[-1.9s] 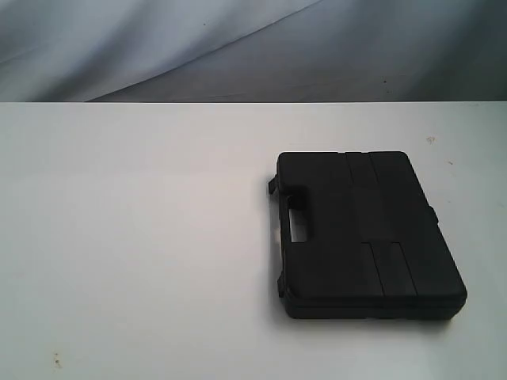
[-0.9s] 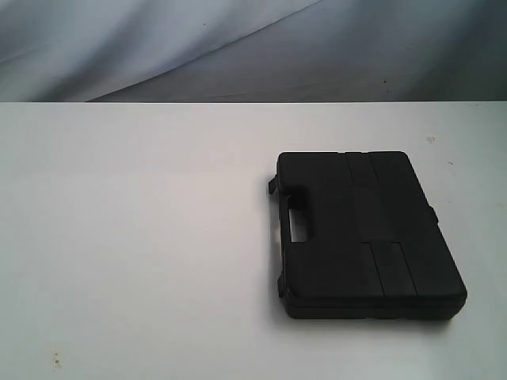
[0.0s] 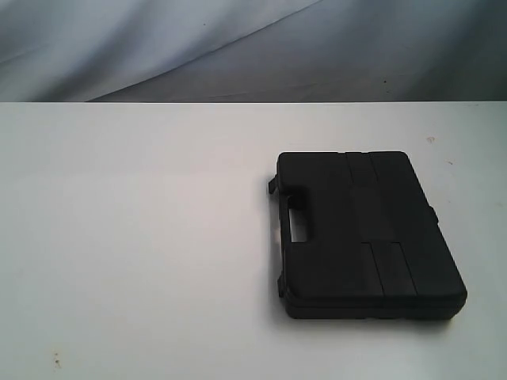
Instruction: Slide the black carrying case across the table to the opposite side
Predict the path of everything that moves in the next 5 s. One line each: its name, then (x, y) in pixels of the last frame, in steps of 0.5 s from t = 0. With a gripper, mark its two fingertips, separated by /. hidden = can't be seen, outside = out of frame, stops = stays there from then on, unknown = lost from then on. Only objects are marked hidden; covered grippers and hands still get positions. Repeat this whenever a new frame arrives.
robot's right gripper: outside outside outside outside outside (505, 107)/(505, 107) (366, 203)/(366, 203) (293, 183)/(293, 183) (284, 189)/(284, 189) (271, 192)/(295, 192) (273, 222)/(297, 222)

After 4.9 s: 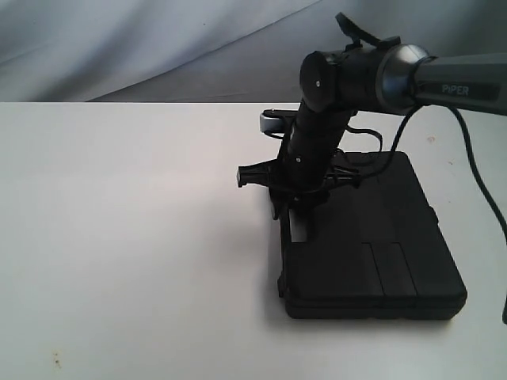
black carrying case: (366, 231) (366, 231) (359, 229) (316, 225) (280, 220) (265, 216) (264, 216) (266, 214) (271, 210) stops
robot's right gripper: (273, 217)/(297, 217) (265, 238)/(287, 238) (267, 233)/(278, 234) (219, 229)/(230, 230) (194, 204)/(205, 206) (185, 221)/(195, 222) (186, 218)/(197, 219) (182, 216)/(200, 219) (189, 212)/(206, 213) (190, 195)/(207, 194) (184, 201)/(210, 199)

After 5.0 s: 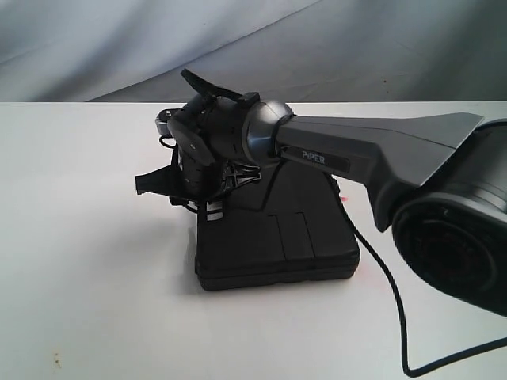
robot's right gripper: (184, 201)/(210, 199) (190, 171)/(213, 167) (188, 107)/(188, 107) (232, 45)/(232, 45) outside outside outside outside outside outside outside

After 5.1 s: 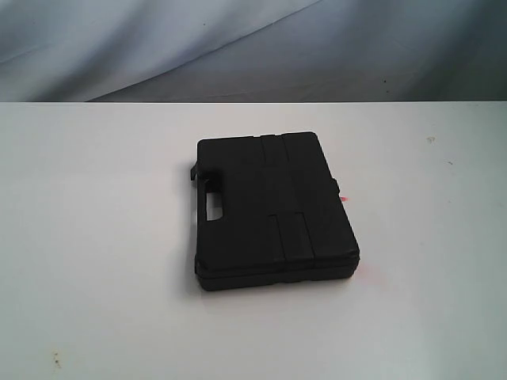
robot's left gripper: outside outside outside outside outside outside (75, 188)/(75, 188) (192, 189)/(192, 189) (202, 204)/(205, 204) (198, 192)/(223, 190) (194, 205)/(217, 205)

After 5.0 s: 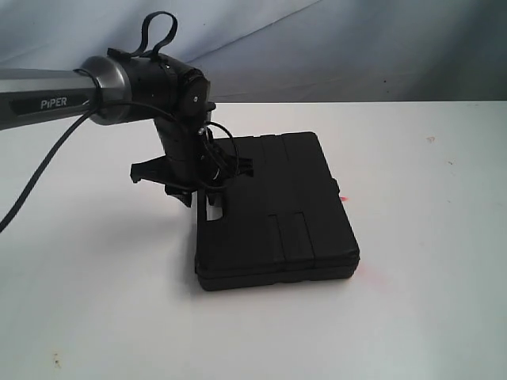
black carrying case: (273, 208) (273, 208) (254, 212) (204, 215) (122, 224) (112, 223) (118, 223) stops
robot's left gripper: (193, 205)/(217, 204) (194, 218)/(217, 217) (190, 210)/(200, 212) (147, 209)/(157, 211) (62, 226)/(73, 226) (49, 227)/(60, 227) (59, 227)/(70, 227) (59, 227)/(70, 227) (54, 227)/(77, 228) (41, 185)/(66, 186) outside

